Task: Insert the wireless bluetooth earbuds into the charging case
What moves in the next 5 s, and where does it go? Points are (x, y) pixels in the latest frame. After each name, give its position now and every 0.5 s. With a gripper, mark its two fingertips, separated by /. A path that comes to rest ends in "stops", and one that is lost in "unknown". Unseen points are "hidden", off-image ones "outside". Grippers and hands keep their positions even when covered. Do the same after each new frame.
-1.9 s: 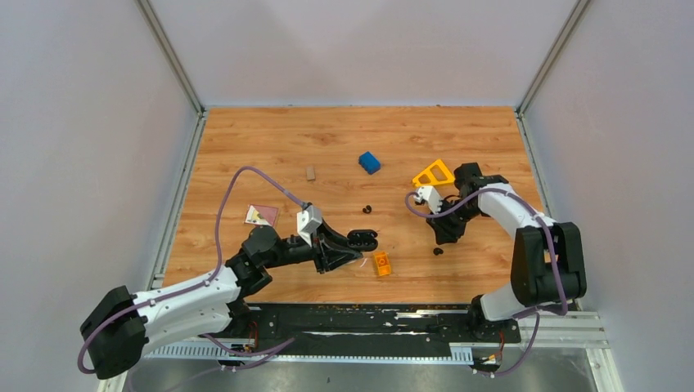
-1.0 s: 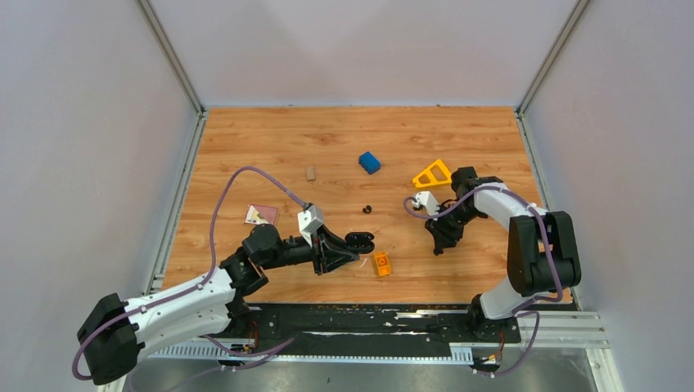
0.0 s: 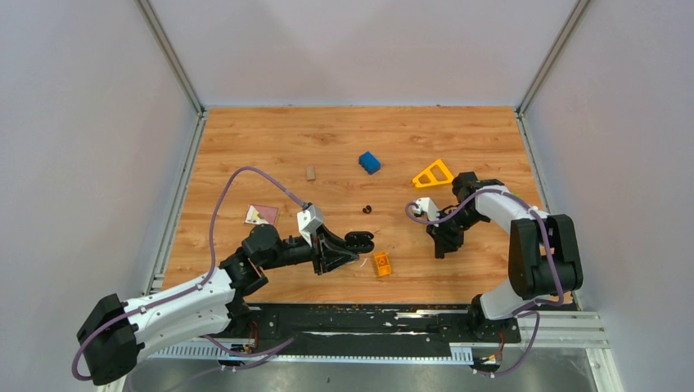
robot's right gripper: (437, 254)/(437, 250) (437, 257)/(438, 254) (438, 260)/(439, 258) (439, 252)/(439, 251) (432, 244)/(432, 243) (440, 253)/(440, 251) (444, 264)/(444, 256) (446, 270)/(445, 264) (444, 264)/(441, 258) (442, 261)/(440, 255) (443, 260)/(441, 253)

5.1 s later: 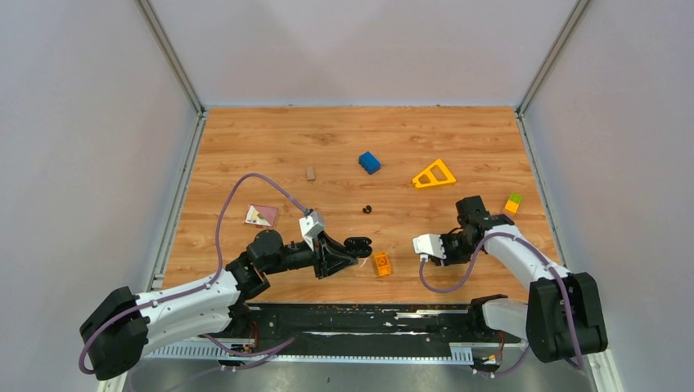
robot's right gripper: (444, 260)/(442, 253) (438, 252)/(437, 244) (427, 250)/(425, 244) (427, 252)/(426, 246) (431, 256)/(429, 250) (432, 256)/(431, 253) (432, 259)/(431, 255) (432, 259)/(431, 258) (434, 258)/(434, 257) (430, 256)/(429, 251) (431, 260)/(429, 254)

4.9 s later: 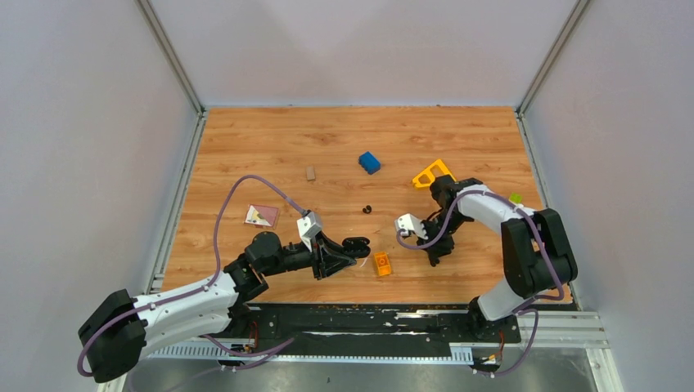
black charging case: (356, 247) (356, 248) (356, 248) (356, 248) (356, 248) (356, 248) (360, 248) (371, 242) (378, 238) (383, 235) (384, 237)
black earbud: (434, 262) (435, 264) (436, 266) (436, 266) (437, 268) (438, 269) hidden (387, 239) hidden hidden hidden
robot's left gripper: (354, 254)/(356, 260) (353, 255)/(356, 261) (353, 255)/(356, 261) (353, 255)/(355, 261) (353, 255)/(355, 261) (353, 255)/(355, 261) (357, 256)/(359, 262) (368, 250)/(370, 256) (375, 244)/(377, 251) stops
robot's right gripper: (431, 260)/(429, 254) (435, 263)/(433, 257) (436, 264)/(434, 261) (435, 264)/(434, 261) (437, 267)/(435, 262) (438, 267)/(438, 266) (420, 247)/(420, 245) (391, 235)/(391, 234) (382, 233)/(382, 231) stops

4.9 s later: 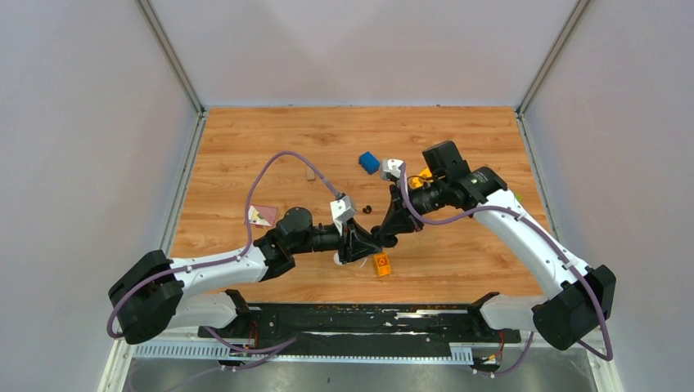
robot's right gripper: (379, 233)/(379, 232) (378, 234)/(378, 233) (379, 234)/(379, 232) (381, 231)/(380, 226) (385, 223)/(384, 218) (386, 240)/(384, 234) (381, 243)/(380, 237) (376, 244)/(375, 237) stops

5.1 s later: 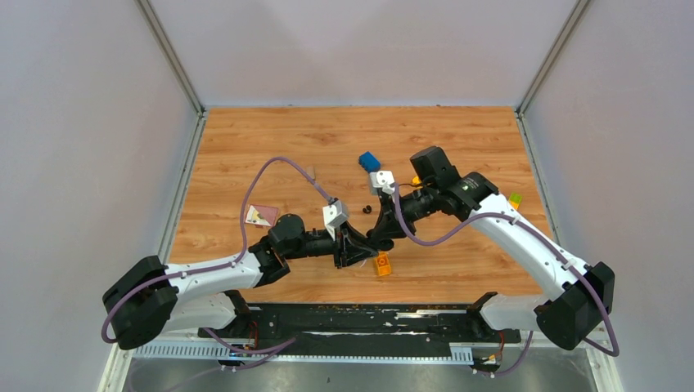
black charging case: (380, 239) (380, 238) (378, 239) (369, 239) (349, 235) (331, 232) (310, 227) (299, 222) stops
robot's left gripper: (376, 246)/(378, 252) (377, 244)/(379, 251) (376, 245)/(378, 252) (364, 247)/(366, 254) (347, 237)/(349, 246) (338, 233)/(340, 242) (307, 232)/(312, 240) (298, 228)/(304, 234) stops
robot's right gripper: (371, 239)/(371, 238) (374, 241)/(373, 236) (379, 222)/(378, 214) (385, 207)/(385, 201) (393, 207)/(394, 202) (390, 207)/(392, 202) (371, 209)/(371, 206) (371, 223)/(369, 218) (372, 217)/(371, 212) (364, 203)/(372, 192) (364, 209)/(372, 200)

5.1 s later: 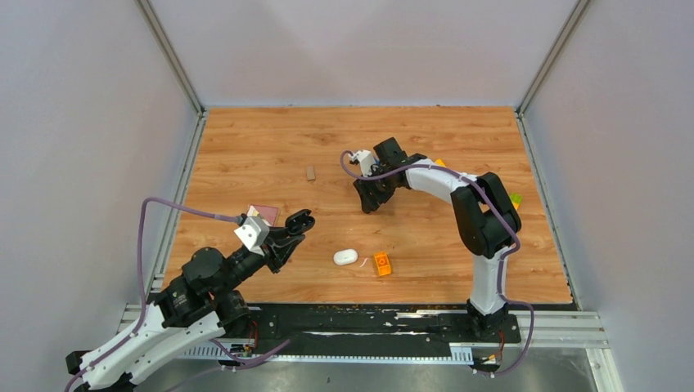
black earbud: (368, 209) hidden hidden hidden hidden (419, 256) hidden hidden (419, 256) (419, 256) hidden
robot's right gripper: (364, 209)/(373, 201) (362, 212)/(369, 204) (367, 210)/(371, 205) (385, 223)/(385, 217) (422, 250)/(418, 245) (422, 233)/(419, 225) (424, 260)/(422, 255) (420, 258)/(418, 252) (416, 245)/(415, 239) (423, 255)/(421, 249) (416, 266)/(414, 259)

